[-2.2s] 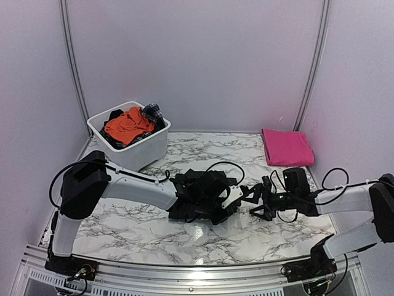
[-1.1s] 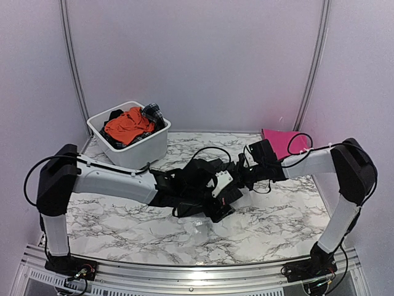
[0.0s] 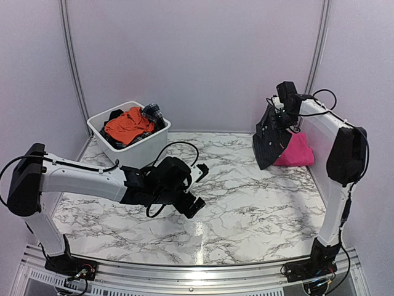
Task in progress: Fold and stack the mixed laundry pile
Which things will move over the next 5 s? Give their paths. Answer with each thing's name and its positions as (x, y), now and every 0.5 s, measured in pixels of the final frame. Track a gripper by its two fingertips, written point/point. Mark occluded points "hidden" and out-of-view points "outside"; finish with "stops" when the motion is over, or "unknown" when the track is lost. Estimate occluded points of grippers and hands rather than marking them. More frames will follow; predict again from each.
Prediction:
dark pinstriped button-up shirt: (272, 138) (272, 125) (280, 139) (282, 141) (284, 143) stops
robot's left gripper: (186, 186)/(204, 205) (186, 186)/(204, 205) (184, 185)/(202, 203) (178, 183)/(197, 199) (170, 173)/(192, 186) (158, 163)/(182, 170) (149, 163)/(173, 169) (124, 142)/(149, 141) (99, 172)/(123, 167) (98, 194)/(120, 188) (101, 183)/(123, 173)
robot's right gripper: (277, 126)/(277, 126) (280, 114)/(280, 114) (295, 132)/(295, 132) (299, 144)/(299, 144) (303, 132)/(314, 133) (298, 135)/(306, 137) (304, 145)/(310, 148) (289, 99)/(307, 103) (278, 146)/(296, 147) (275, 167)/(292, 170) (279, 162)/(297, 165)

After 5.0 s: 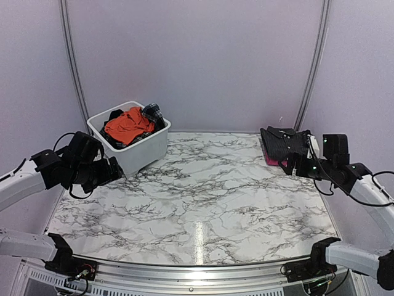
robot's left gripper: (100, 182)/(122, 172) (75, 176)/(94, 162) (80, 176)/(99, 165) (83, 177)/(102, 165) (98, 176)/(119, 169) (102, 171)/(123, 166) (101, 162)/(122, 157) (107, 163)/(128, 160) (112, 164)/(133, 165) (107, 151)/(129, 149) (104, 149)/(125, 144)
robot's right gripper: (278, 162)/(297, 165) (270, 164)/(286, 167) (269, 162)/(285, 167) (267, 162)/(284, 167) (266, 163)/(282, 168) (266, 162)/(281, 168) (266, 162)/(281, 166) (265, 163)/(279, 168) (264, 162)/(278, 167) (273, 155)/(285, 162) (278, 151)/(290, 158)

